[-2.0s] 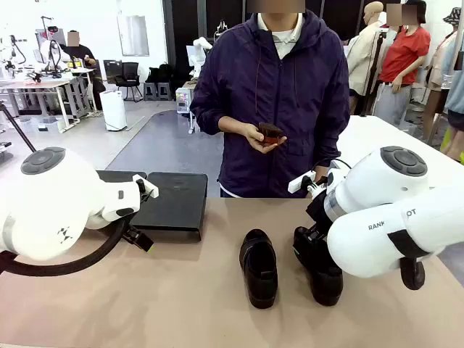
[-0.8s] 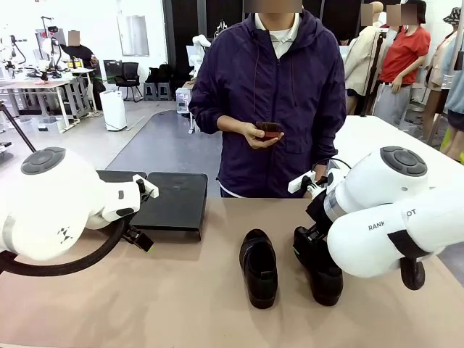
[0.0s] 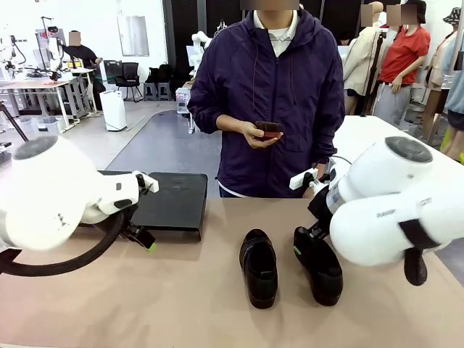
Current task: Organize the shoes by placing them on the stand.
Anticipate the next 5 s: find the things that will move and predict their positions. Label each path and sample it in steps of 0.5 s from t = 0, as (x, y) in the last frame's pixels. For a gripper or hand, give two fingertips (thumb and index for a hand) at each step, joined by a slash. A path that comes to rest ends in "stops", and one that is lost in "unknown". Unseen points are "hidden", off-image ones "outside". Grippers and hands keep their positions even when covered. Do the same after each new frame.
black leather shoe: hidden (342, 223) (342, 223) (342, 223) (342, 223) (342, 223) (342, 223) (331, 209) (302, 174) (282, 152) (276, 148)
reddish wooden shoe brush: (268, 130) (265, 130) (260, 130) (256, 129) (251, 129) (248, 128) (250, 130) (251, 132) (249, 133) (247, 134) (244, 133)
hand on the left: (262, 134)/(282, 133) (260, 134)/(279, 133) (254, 135)/(274, 133) (250, 135)/(269, 132) (245, 134)/(264, 132) (242, 133)/(261, 131) (244, 136)/(263, 134) (246, 137)/(265, 135) (243, 139)/(263, 136) (240, 139)/(260, 137) (237, 138)/(257, 136)
hand on the right: (306, 199)/(311, 208) (302, 200)/(309, 209) (299, 200)/(306, 209) (296, 200)/(302, 208) (311, 199)/(318, 210) (359, 202)/(365, 218) (355, 216)/(365, 232) (343, 203)/(351, 219) (313, 164)/(321, 186) (292, 139)/(299, 165) (285, 134)/(291, 161)
robot's left gripper: (151, 248)/(128, 233) (118, 226)/(92, 216) (12, 216)/outside outside outside stops
robot's right gripper: (323, 233)/(299, 250) (366, 227)/(341, 238) outside outside outside outside outside/(452, 202) outside outside outside/(427, 216) (392, 232)/(353, 224)

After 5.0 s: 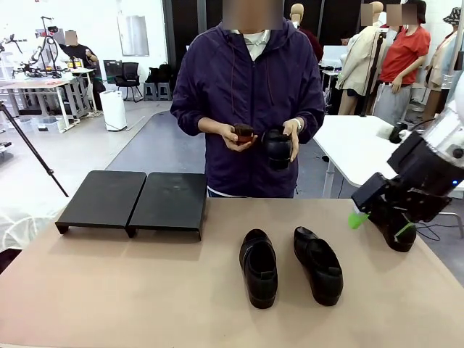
black leather shoe: (276, 148) (276, 146) (281, 146) (281, 145) (282, 145) (281, 144) (280, 145) (281, 145) (314, 163) (326, 191) (338, 219)
reddish wooden shoe brush: (244, 133) (248, 125) (265, 124) (268, 122) (268, 120) (267, 121) (260, 104) (253, 106) (254, 115) (258, 118) (262, 122)
hand on the left: (237, 138)/(257, 136) (241, 120)/(258, 131) (265, 125)/(280, 117) (268, 122)/(283, 113) (268, 120)/(283, 112) (267, 121)/(282, 112) (257, 97)/(267, 104) (248, 102)/(259, 108) (249, 110)/(260, 118) (253, 114)/(263, 122) (257, 117)/(267, 127)
hand on the right: (285, 134)/(291, 161) (284, 133)/(291, 160) (288, 133)/(297, 160) (290, 133)/(297, 160) (291, 132)/(297, 159) (290, 131)/(297, 158) (289, 131)/(295, 159) (289, 131)/(296, 159) (325, 150)/(335, 176) (338, 181)/(347, 205) (352, 213)/(360, 233)
robot's right gripper: (392, 232)/(353, 224) (438, 218)/(398, 203) outside/(425, 196) (407, 211)/(369, 198) (420, 203)/(382, 188) outside/(440, 184) (460, 206)/(421, 186) (396, 213)/(361, 200) (404, 207)/(369, 192) outside outside

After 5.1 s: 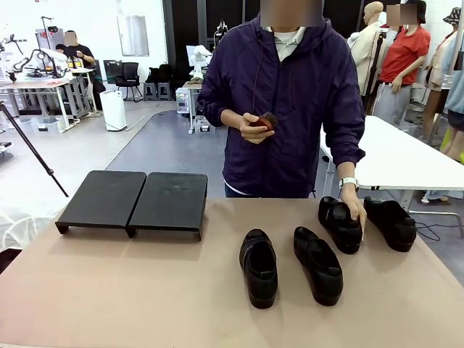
black leather shoe: (259, 268) (259, 268) (259, 268) (259, 268) (259, 268) (259, 268) (259, 268) (259, 268) (259, 268) (258, 269) (244, 277)
reddish wooden shoe brush: (263, 123) (262, 121) (257, 118) (252, 115) (249, 112) (252, 114) (253, 113) (257, 113) (265, 114) (271, 115) (273, 115)
hand on the left: (258, 118)/(268, 128) (256, 117)/(266, 126) (251, 115)/(262, 123) (247, 112)/(258, 119) (244, 109)/(255, 116) (247, 111)/(258, 117) (249, 109)/(260, 116) (254, 110)/(264, 117) (262, 111)/(273, 119) (267, 111)/(278, 120) (269, 111)/(280, 120)
hand on the right: (355, 219)/(362, 239) (340, 195)/(346, 212) (310, 170)/(313, 183) (303, 181)/(307, 192) outside outside outside outside outside outside outside
robot's right gripper: outside outside (414, 210)/(370, 203) (316, 235)/(276, 237) (311, 233)/(273, 235) (307, 253)/(269, 250) (300, 264)/(264, 257) (298, 272)/(266, 266) (286, 273)/(270, 271) (277, 273)/(275, 272) (264, 273)/(263, 272)

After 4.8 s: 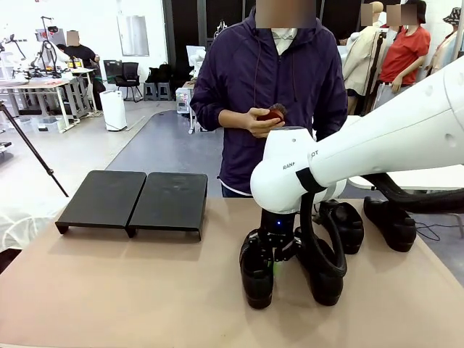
black leather shoe: (257, 269) (226, 288) (202, 284) (177, 279) (170, 280) stops
black leather shoe: (392, 223) (392, 223) (392, 223) (392, 223) (392, 223) (391, 223) (373, 195) (339, 168) (308, 160) (293, 155) (292, 155)
reddish wooden shoe brush: (272, 115) (274, 115) (272, 117) (270, 119) (271, 120) (270, 120) hidden hidden (258, 117) (255, 116) (254, 115)
hand on the left: (269, 111)/(280, 120) (270, 111)/(281, 121) (269, 113)/(279, 123) (268, 116)/(276, 126) (269, 117)/(276, 127) (268, 117)/(276, 127) outside outside (254, 113)/(264, 122) (250, 112)/(260, 121) (249, 112)/(259, 120)
hand on the right: outside outside outside (399, 210)/(412, 223) (399, 213)/(413, 227) (399, 215)/(413, 230) (385, 186)/(397, 203) (352, 157)/(361, 180) (316, 147)/(324, 170) (300, 142)/(308, 164) (299, 142)/(308, 165)
robot's right gripper: (273, 272)/(271, 271) (245, 289)/(243, 289) (203, 308)/(201, 308) (180, 282)/(179, 282) (184, 279)/(182, 279) (192, 281)/(172, 280) (216, 267)/(177, 269) (265, 248)/(226, 248) (313, 265)/(271, 262) outside outside

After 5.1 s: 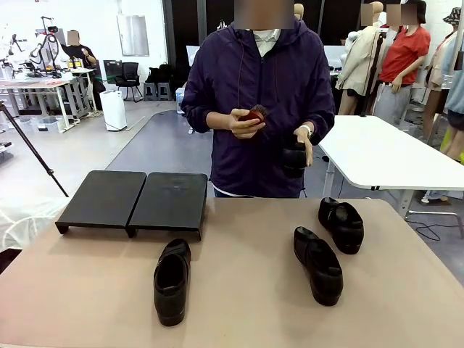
black leather shoe: (293, 156) (294, 154) (294, 154) (292, 151) (288, 149) (286, 147) stops
reddish wooden shoe brush: (254, 115) (257, 117) (271, 122) stops
hand on the left: (249, 112)/(260, 120) (253, 113)/(263, 122) (269, 121)/(282, 118) (276, 123)/(291, 116) (274, 121)/(290, 115) (273, 120)/(288, 115) (273, 120)/(288, 115) (271, 121)/(287, 115) stops
hand on the right: (299, 142)/(309, 165) (300, 141)/(310, 165) (303, 141)/(311, 166) (301, 139)/(308, 165) (296, 136)/(304, 162) (292, 134)/(300, 160) (289, 133)/(298, 160) stops
robot's left gripper: outside outside outside outside (110, 244)/(81, 236) (192, 273)/(157, 261) (192, 277)/(157, 264) (219, 255)/(180, 265) (209, 256)/(171, 263) (210, 265)/(172, 272) (206, 273)/(172, 278)

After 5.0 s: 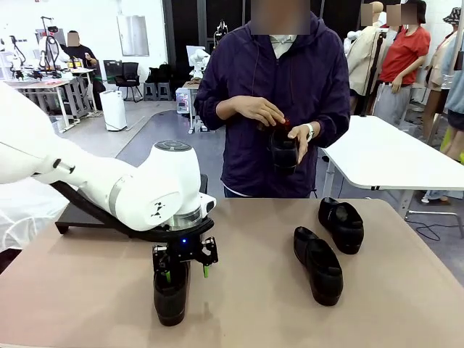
black leather shoe: (172, 282) (172, 282) (172, 282) (163, 280) (114, 267) (53, 239) (18, 230) (4, 234) (15, 230) (51, 187) (66, 179)
robot's left gripper: (206, 273)/(172, 278) (200, 276)/(180, 279) (189, 278)/(189, 278) (185, 276)/(185, 276) (130, 266)/(130, 266) (55, 244)/(55, 244) (10, 235)/(10, 235) (5, 235)/(5, 235) (17, 239)/(17, 239) (65, 186)/(65, 186) (86, 182)/(86, 182)

